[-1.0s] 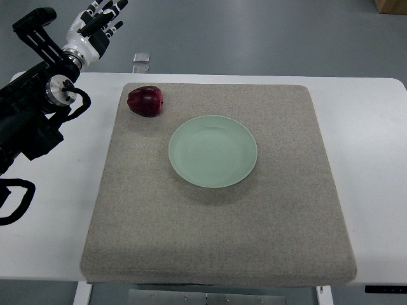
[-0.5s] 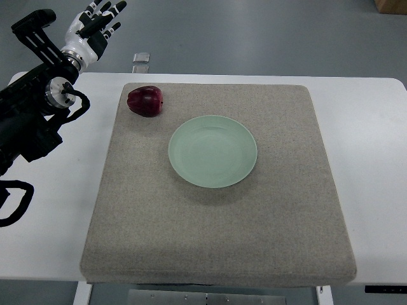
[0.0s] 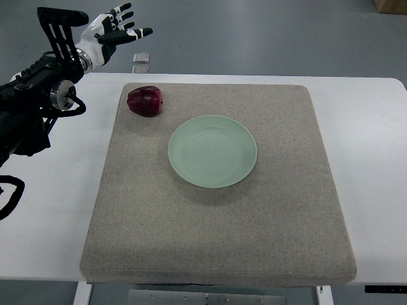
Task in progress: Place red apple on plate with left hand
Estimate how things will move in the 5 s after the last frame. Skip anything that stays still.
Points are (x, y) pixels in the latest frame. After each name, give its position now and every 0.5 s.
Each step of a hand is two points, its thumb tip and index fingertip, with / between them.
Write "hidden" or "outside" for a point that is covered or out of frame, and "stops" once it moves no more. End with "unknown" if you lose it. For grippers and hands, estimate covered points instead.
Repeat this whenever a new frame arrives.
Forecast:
red apple: (146, 102) (146, 102) (146, 102) (146, 102) (146, 99) (146, 95) (165, 92) (203, 104) (224, 123) (224, 131) (223, 132)
black and white robot hand: (151, 30)/(129, 5) (171, 74)/(167, 31) (163, 93)/(169, 52) (155, 111)/(171, 73) (152, 113)/(169, 79) (151, 111)/(165, 83) (168, 109)/(182, 83) (204, 122)/(222, 95) (222, 142)/(244, 116) (212, 141)/(234, 112) (195, 129)/(216, 96)

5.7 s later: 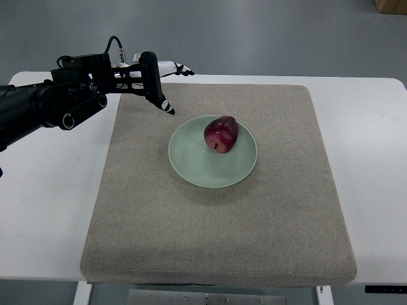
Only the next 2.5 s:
black and white robot hand: (174, 113)/(193, 74) (175, 80)/(179, 35) (161, 54)/(154, 28) (147, 28)/(130, 20) (143, 21)/(125, 16) (143, 19)/(124, 14)

